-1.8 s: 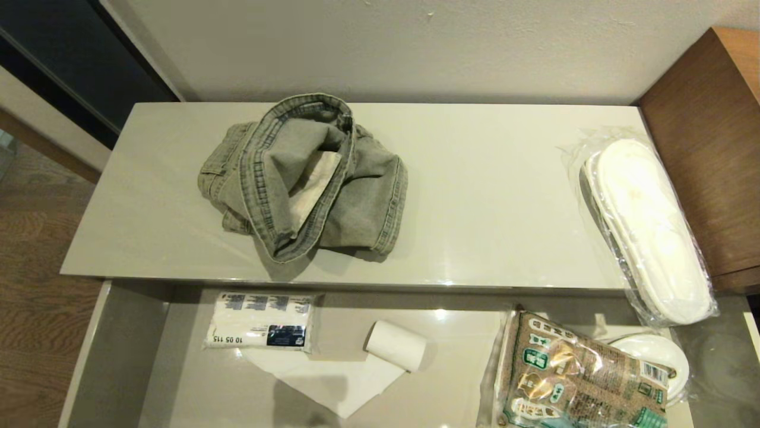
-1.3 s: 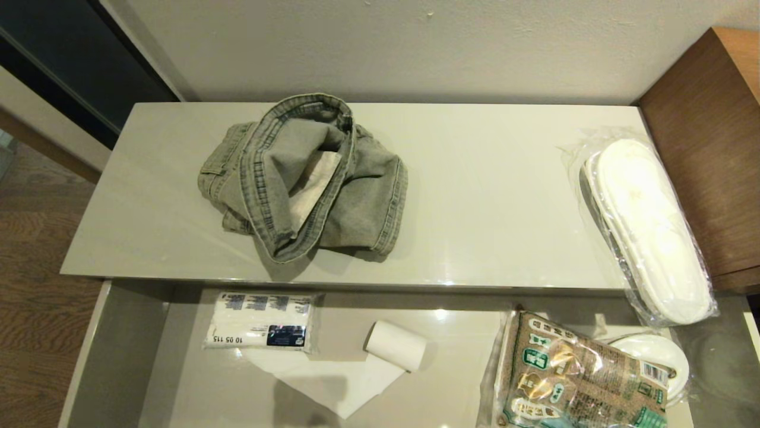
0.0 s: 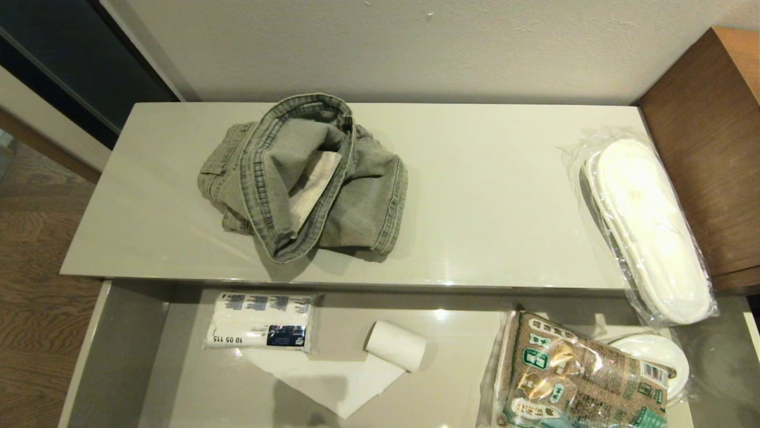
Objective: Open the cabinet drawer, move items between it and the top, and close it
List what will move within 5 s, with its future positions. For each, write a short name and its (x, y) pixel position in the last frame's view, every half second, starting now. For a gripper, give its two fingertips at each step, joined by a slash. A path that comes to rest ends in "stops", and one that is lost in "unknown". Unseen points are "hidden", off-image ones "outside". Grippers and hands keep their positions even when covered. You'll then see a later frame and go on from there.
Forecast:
glossy gray cabinet drawer: (418, 383) (418, 383) (418, 383) (418, 383) (419, 378) (420, 365) stops

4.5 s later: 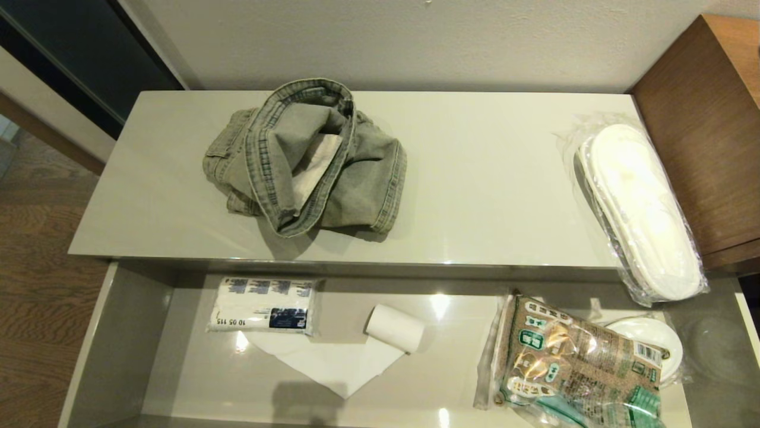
glossy gray cabinet drawer: (420, 365) (420, 361) (417, 328) (413, 326) (409, 317) (405, 310) stops

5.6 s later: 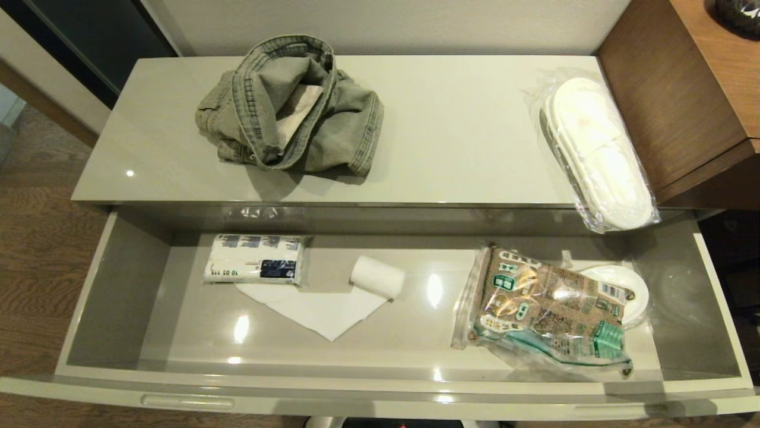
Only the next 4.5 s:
glossy gray cabinet drawer: (405, 310) (405, 310) (405, 310) (405, 302) (404, 301) (403, 301) (399, 302) (399, 299) (403, 292) (404, 294)
left gripper: outside outside (655, 411)/(657, 404) (675, 345)/(675, 338) (682, 317)/(683, 310) (672, 387)/(671, 379) (652, 385)/(650, 377) (653, 381)/(651, 373) (642, 356)/(640, 348) (656, 353)/(655, 345)

